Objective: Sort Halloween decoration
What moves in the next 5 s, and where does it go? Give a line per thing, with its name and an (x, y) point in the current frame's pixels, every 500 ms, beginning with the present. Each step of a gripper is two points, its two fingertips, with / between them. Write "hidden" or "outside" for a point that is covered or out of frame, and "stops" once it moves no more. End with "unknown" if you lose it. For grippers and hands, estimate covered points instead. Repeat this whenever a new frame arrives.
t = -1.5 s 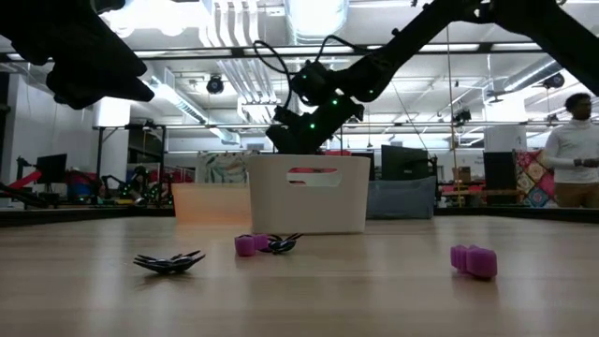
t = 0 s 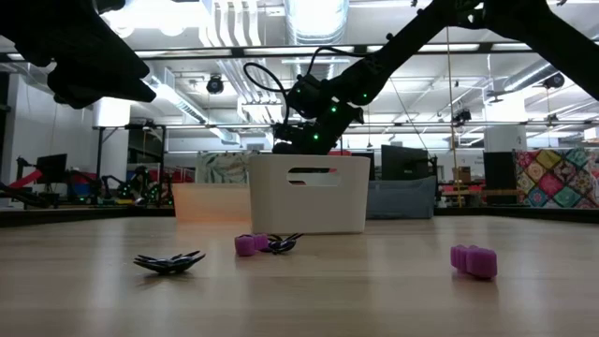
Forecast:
robot's left gripper: (153, 95)/(147, 76) (154, 93)/(149, 73) (167, 80)/(162, 58) (178, 78)/(173, 55) (181, 74)/(175, 49) (196, 85)/(187, 57) (212, 130)/(201, 115) (191, 167)/(172, 158) (174, 218)/(156, 219) (184, 253)/(173, 261) (183, 271)/(174, 283)
robot's right gripper: (281, 188)/(285, 188) (284, 138)/(287, 139) (301, 55)/(302, 58) (359, 17)/(357, 22) (396, 30)/(392, 36) (433, 30)/(428, 38) (469, 25)/(461, 36) (441, 91)/(431, 101) (398, 143)/(386, 151) (391, 149)/(379, 156) (393, 153)/(380, 160)

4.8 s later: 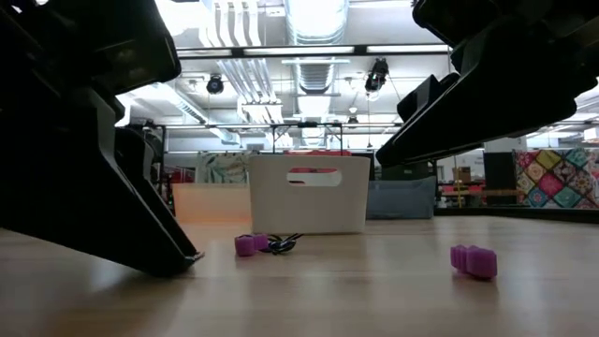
black toy spider: (169, 263) (169, 262) (154, 262) (150, 264) (149, 265) (149, 265) (141, 252) (133, 239) hidden hidden hidden
robot's left gripper: (189, 267)/(180, 279) (176, 274)/(171, 280) (170, 254)/(163, 258) (168, 191)/(165, 191) (186, 198)/(165, 195) (178, 268)/(156, 288) (164, 270)/(153, 278) (164, 197)/(151, 196) (270, 42)/(269, 34) (319, 74)/(322, 70) (336, 68)/(340, 66)
robot's right gripper: (393, 153)/(380, 160) (393, 153)/(380, 160) (396, 153)/(383, 159) (409, 98)/(395, 110) (411, 108)/(397, 119) (412, 110)/(398, 119) (412, 110)/(398, 120) (413, 109)/(398, 119) (430, 42)/(418, 52) outside/(401, 5) (400, 5)/(394, 12)

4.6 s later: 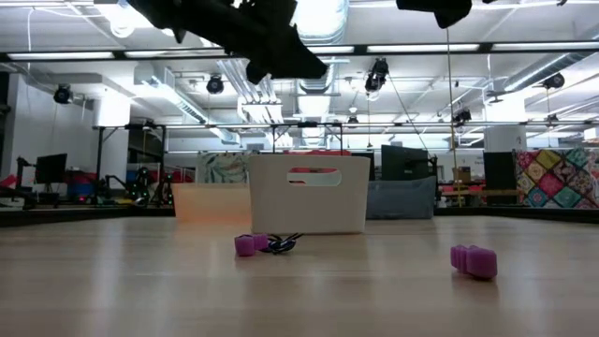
robot's left gripper: (319, 73)/(323, 70) (344, 78)/(348, 76) (361, 131)/(366, 130) (357, 173)/(361, 173) (341, 180)/(347, 182) (340, 180)/(349, 181) (344, 124)/(352, 123) (354, 77)/(362, 73) (326, 35)/(334, 22) (287, 10)/outside (285, 10)/outside
robot's right gripper: outside/(399, 6) (401, 3)/(395, 10) outside outside outside outside outside (480, 28)/(474, 41) (523, 12)/(515, 27) outside outside

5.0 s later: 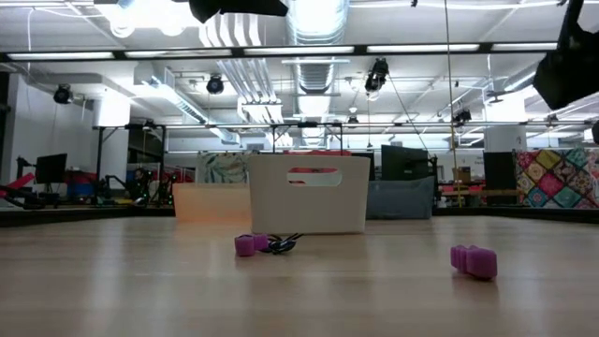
yellowish decoration: hidden hidden hidden hidden hidden hidden hidden (426, 92) (328, 95) hidden hidden
robot's left gripper: (285, 10)/outside (284, 13)/(294, 1) (284, 14)/(294, 2) (283, 15)/(293, 3) (282, 17)/(292, 6) (282, 17)/(292, 7) (282, 17)/(292, 6) (282, 17)/(292, 6) (277, 23)/(286, 13) (270, 32)/(278, 24) (270, 32)/(278, 24)
robot's right gripper: outside outside outside outside outside outside outside (431, 95)/(426, 97) (324, 111)/(325, 111) (318, 148)/(320, 146) (317, 147)/(320, 146)

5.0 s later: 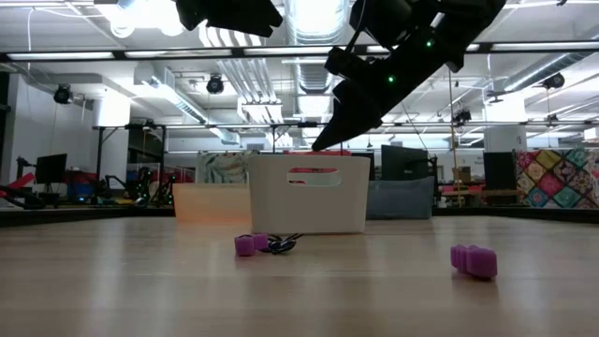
purple plastic decoration: (251, 244) (251, 244) (251, 244) (251, 244) (251, 244) (251, 244) (251, 244) (251, 244) hidden hidden (255, 226)
robot's left gripper: (270, 32)/(278, 24) (272, 44)/(274, 30) (257, 57)/(254, 41) (238, 119)/(235, 108) (235, 171)/(234, 166) (253, 198)/(256, 203) (253, 204)/(259, 214) (246, 228)/(251, 236) (256, 246)/(263, 256) (254, 248)/(258, 255) (247, 227)/(248, 229)
robot's right gripper: (317, 147)/(320, 146) (331, 95)/(333, 96) (370, 30)/(368, 35) outside outside/(409, 3) (419, 15)/(412, 22) (419, 15)/(412, 23) (416, 16)/(409, 23) stops

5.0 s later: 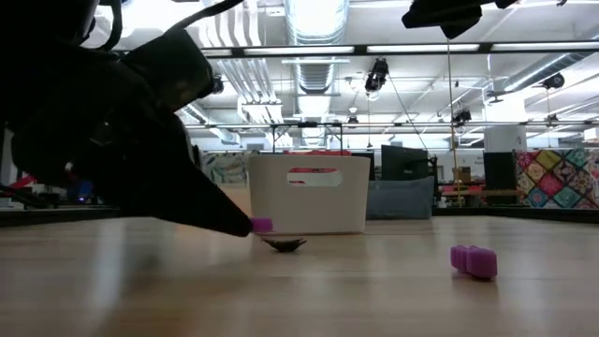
purple plastic decoration: (255, 226) (260, 144) (264, 80) (264, 59) (255, 108) (250, 129) hidden hidden hidden hidden hidden
robot's left gripper: (247, 227)/(248, 229) (251, 168)/(252, 163) (263, 69)/(265, 55) (261, 63)/(266, 56) (254, 121)/(258, 119) (243, 131)/(247, 129) (247, 148)/(252, 147) (257, 176)/(261, 177) (233, 193)/(237, 196) (229, 198)/(232, 201) (226, 197)/(233, 202)
robot's right gripper: (412, 17)/(406, 24) (413, 18)/(407, 25) (413, 19)/(407, 25) (413, 19)/(407, 25) (409, 24)/(404, 29) (400, 43)/(397, 47) (398, 53)/(395, 56) (401, 61)/(399, 63) (403, 65)/(401, 67) stops

